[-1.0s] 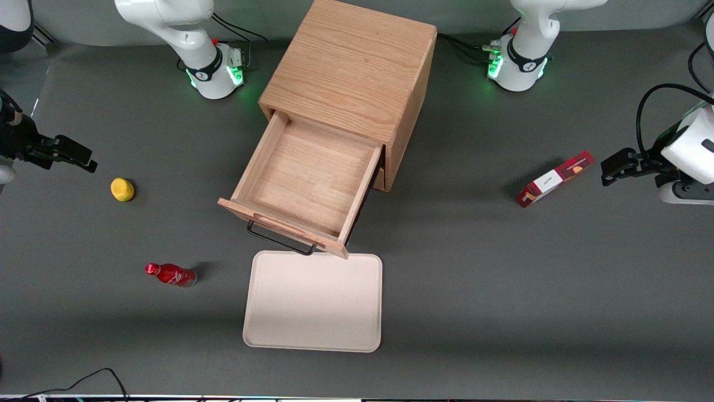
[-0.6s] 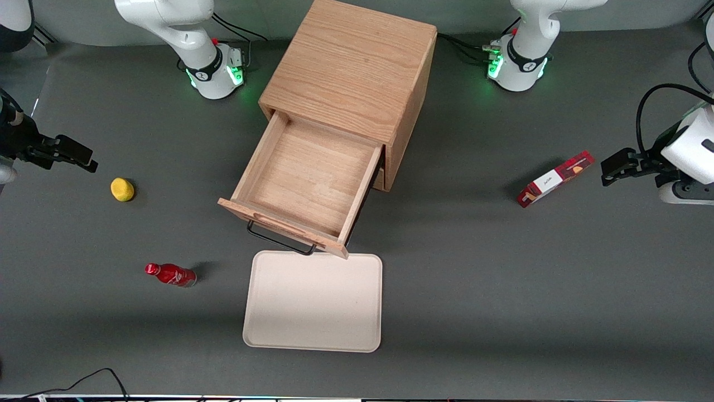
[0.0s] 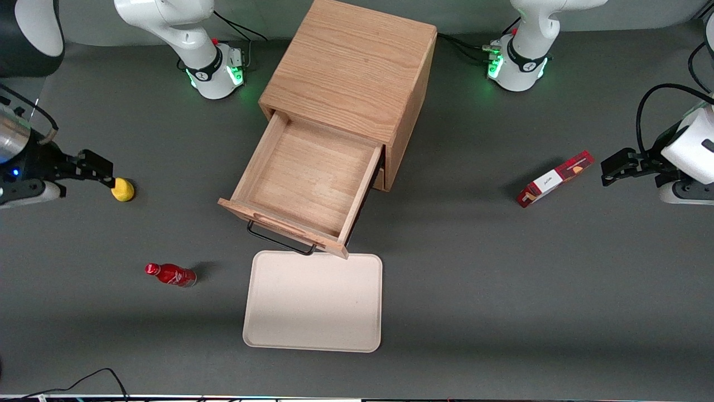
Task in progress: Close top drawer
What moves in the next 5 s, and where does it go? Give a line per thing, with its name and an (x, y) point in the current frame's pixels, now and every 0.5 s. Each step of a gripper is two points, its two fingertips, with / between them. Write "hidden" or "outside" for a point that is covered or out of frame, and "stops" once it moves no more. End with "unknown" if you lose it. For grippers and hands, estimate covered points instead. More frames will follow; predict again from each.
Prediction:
wooden top drawer: (306, 181) (306, 181) (306, 181) (306, 181) (306, 181) (306, 181) (306, 181) (306, 180) (309, 173) (314, 159) (322, 140)
gripper: (68, 195)/(113, 187) (125, 268)/(165, 241) (203, 294)/(234, 262) (241, 285)/(267, 253) (247, 272)/(270, 241) (249, 267)/(271, 236) (253, 266)/(275, 235) (254, 265)/(275, 235) (258, 260)/(279, 229) (266, 244)/(286, 214) (279, 222)/(299, 193)

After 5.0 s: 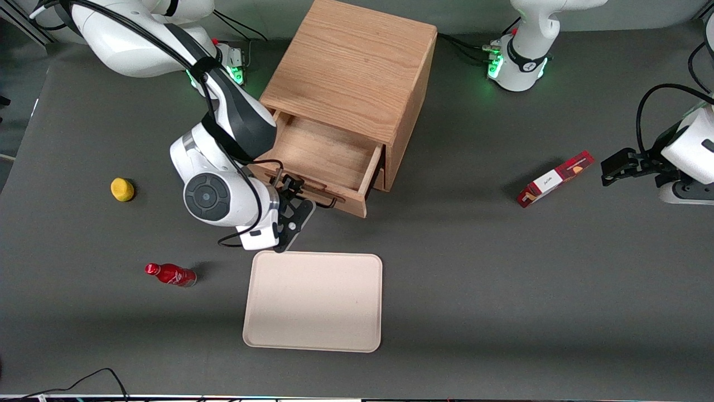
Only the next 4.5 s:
wooden top drawer: (322, 138) (328, 123) (334, 111) (338, 99) (342, 92) stops
gripper: (280, 221)/(299, 192) (286, 206)/(306, 178) (293, 194)/(313, 166) (298, 186)/(318, 158) (301, 178)/(320, 151) (301, 174)/(320, 146) (299, 169)/(319, 141) (298, 161)/(318, 132) (270, 175)/(295, 148) (158, 207)/(195, 196)

